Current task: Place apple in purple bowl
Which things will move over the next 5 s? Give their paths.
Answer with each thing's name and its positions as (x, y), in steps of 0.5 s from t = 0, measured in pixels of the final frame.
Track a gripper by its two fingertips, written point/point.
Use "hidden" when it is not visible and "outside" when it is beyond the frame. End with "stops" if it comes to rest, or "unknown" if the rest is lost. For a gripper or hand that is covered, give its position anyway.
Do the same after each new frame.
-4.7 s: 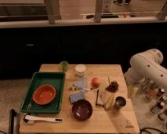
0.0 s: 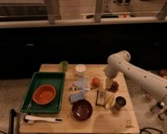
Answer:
red apple: (96, 82) (96, 82) (96, 82) (96, 82) (96, 82) (96, 82) (96, 82) (97, 82) (98, 82) (99, 81) (100, 81)
robot's right gripper: (105, 87)/(102, 72) (104, 87)/(101, 73) (103, 87)/(100, 73) (103, 88)/(99, 73) (100, 87)/(94, 73) (99, 87)/(92, 73) (97, 87)/(90, 75) (94, 84)/(92, 79) (96, 81)/(95, 80) stops

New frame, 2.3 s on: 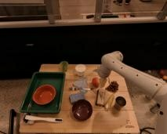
red apple: (96, 82) (96, 82) (96, 82) (97, 82) (99, 81) (100, 81) (101, 81) (99, 84) (98, 88) (97, 91) (95, 95)
robot's right gripper: (100, 87)/(92, 73) (98, 87)/(91, 73) (95, 85)/(91, 78) (95, 81)/(94, 80) (96, 80)/(96, 79) (96, 79)/(96, 79) (97, 80)/(96, 79) (97, 82)/(97, 81) (97, 84)/(96, 84) (95, 89)/(94, 88) (94, 94)/(93, 93)

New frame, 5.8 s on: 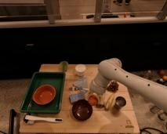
red apple: (93, 100) (92, 101) (92, 102) (91, 103) (90, 104) (90, 103) (86, 104) (84, 105) (80, 106) (82, 112) (80, 113)
robot's right gripper: (90, 100)/(88, 99) (88, 102)/(87, 101) (88, 103)/(86, 102) (87, 103)/(86, 103) (87, 104)/(86, 104) (86, 104)/(85, 104) (82, 105)/(81, 105) (82, 106)/(76, 106) (87, 107)/(70, 106) (88, 107)/(68, 105) (90, 105)/(70, 103)

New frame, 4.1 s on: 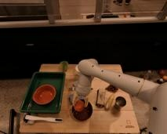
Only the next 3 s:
red apple: (80, 106) (83, 114) (79, 112) (82, 110) (83, 110) stops
robot's right gripper: (87, 107)/(69, 106) (88, 106)/(68, 105) (90, 105)/(70, 103) (93, 101)/(73, 98) (93, 98)/(73, 95) stops

